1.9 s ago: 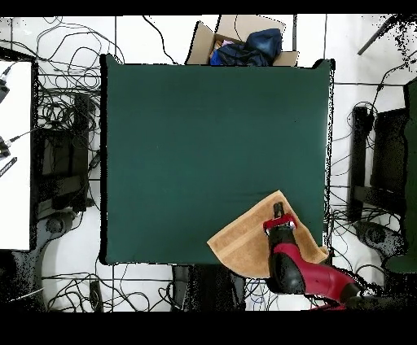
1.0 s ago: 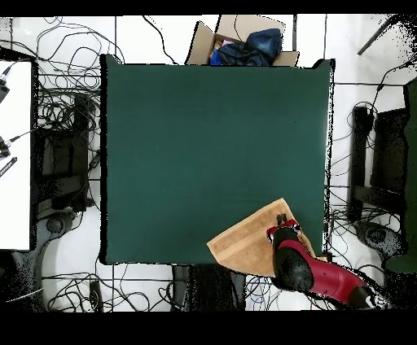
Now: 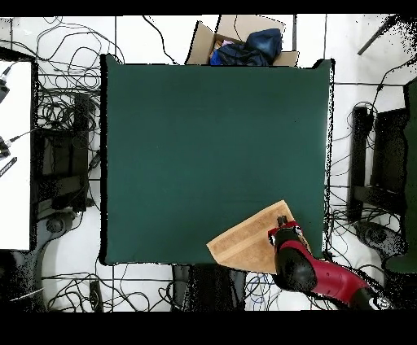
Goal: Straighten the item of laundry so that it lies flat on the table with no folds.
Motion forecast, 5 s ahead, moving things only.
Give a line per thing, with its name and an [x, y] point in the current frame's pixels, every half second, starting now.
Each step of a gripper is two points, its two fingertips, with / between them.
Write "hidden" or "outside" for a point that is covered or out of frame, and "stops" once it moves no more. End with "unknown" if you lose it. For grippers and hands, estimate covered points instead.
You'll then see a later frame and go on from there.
gripper: [279, 219]/[279, 219] [279, 219]/[279, 218] [278, 219]/[280, 218] [279, 218]/[279, 218] [279, 218]/[279, 218] [279, 219]/[289, 214] stops

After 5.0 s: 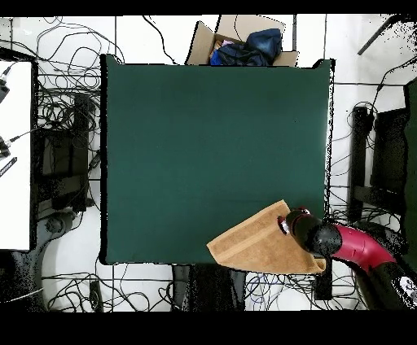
tan towel: [268, 246] [269, 244] [269, 244] [269, 244] [269, 244] [269, 244] [269, 244] [269, 244] [267, 233] [266, 224] [265, 219]
gripper: [279, 218]/[288, 212] [287, 213]/[287, 213] [287, 213]/[287, 213] [287, 213]/[287, 213] [287, 213]/[287, 213] [287, 213]/[287, 213] [286, 212]/[286, 212] [285, 208]/[285, 208] [275, 188]/[275, 188] [269, 175]/[269, 175] [268, 172]/[268, 172]

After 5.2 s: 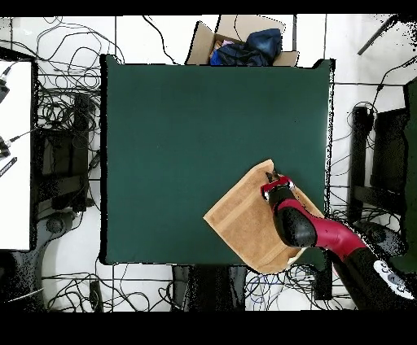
tan towel: [265, 219] [265, 216] [262, 204] [261, 200] [259, 199] stops
gripper: [268, 172]/[268, 172] [265, 167]/[265, 167] [255, 154]/[255, 154] [253, 152]/[253, 152] [250, 151]/[250, 151] [250, 150]/[250, 150] [247, 149]/[257, 144] [247, 149]/[257, 144] [254, 146]/[264, 141] [264, 142]/[275, 137] [270, 147]/[280, 143]

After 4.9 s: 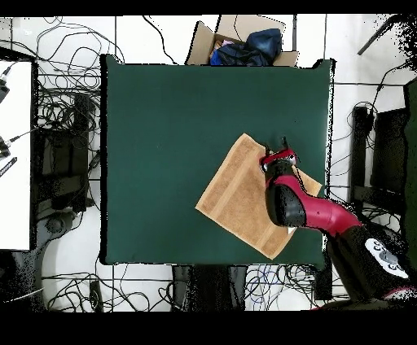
gripper: [269, 144]/[279, 140] [267, 156]/[277, 151] [268, 161]/[278, 156] [269, 163]/[280, 158] [261, 165]/[271, 160] [249, 166]/[259, 161] [238, 166]/[248, 161] [228, 165]/[237, 159] [229, 162]/[239, 157] [237, 162]/[247, 157] [242, 155]/[252, 150]

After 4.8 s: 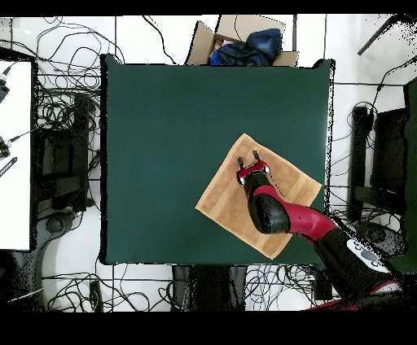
gripper: [241, 157]/[251, 153] [236, 144]/[246, 140] [235, 141]/[245, 136] [235, 141]/[245, 136] [236, 141]/[246, 137] [236, 141]/[245, 136] [237, 143]/[246, 137] [237, 142]/[246, 137] [237, 142]/[246, 137] [237, 143]/[246, 137] [237, 149]/[247, 144]

